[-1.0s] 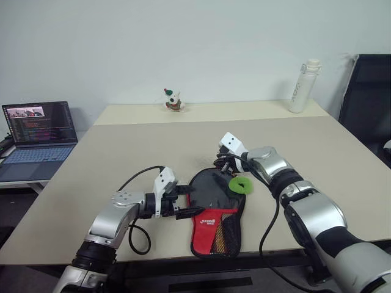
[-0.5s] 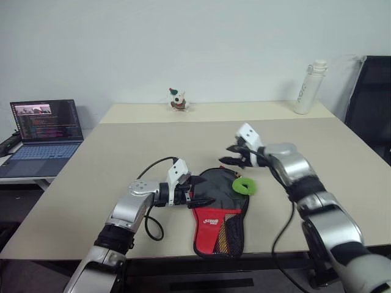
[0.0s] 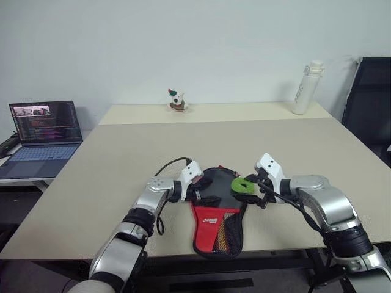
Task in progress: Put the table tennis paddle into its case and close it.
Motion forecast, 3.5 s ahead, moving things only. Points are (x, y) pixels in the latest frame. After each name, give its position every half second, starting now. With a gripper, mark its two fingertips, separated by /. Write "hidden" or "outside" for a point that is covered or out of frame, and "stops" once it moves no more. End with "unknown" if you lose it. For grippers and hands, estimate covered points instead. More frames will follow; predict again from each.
black and red paddle case: (218, 211) (219, 211) (220, 211) (223, 212) (226, 213) (229, 214) (229, 214) (222, 212)
green plush zipper pull: (243, 186) (245, 183) (247, 180) (261, 194) (270, 229) (265, 285) (255, 286) (253, 273)
left gripper: (221, 200)/(213, 180) (225, 200)/(216, 180) (228, 200)/(219, 179) (234, 201)/(225, 181) (239, 202)/(231, 183) (242, 203)/(233, 183) (242, 203)/(233, 183) (216, 200)/(206, 179)
right gripper: (233, 196)/(244, 178) (239, 190)/(245, 179) (244, 184)/(246, 179) (258, 199)/(260, 194) (266, 234)/(270, 228) (263, 289)/(267, 284) (255, 291)/(260, 286) (261, 204)/(266, 194)

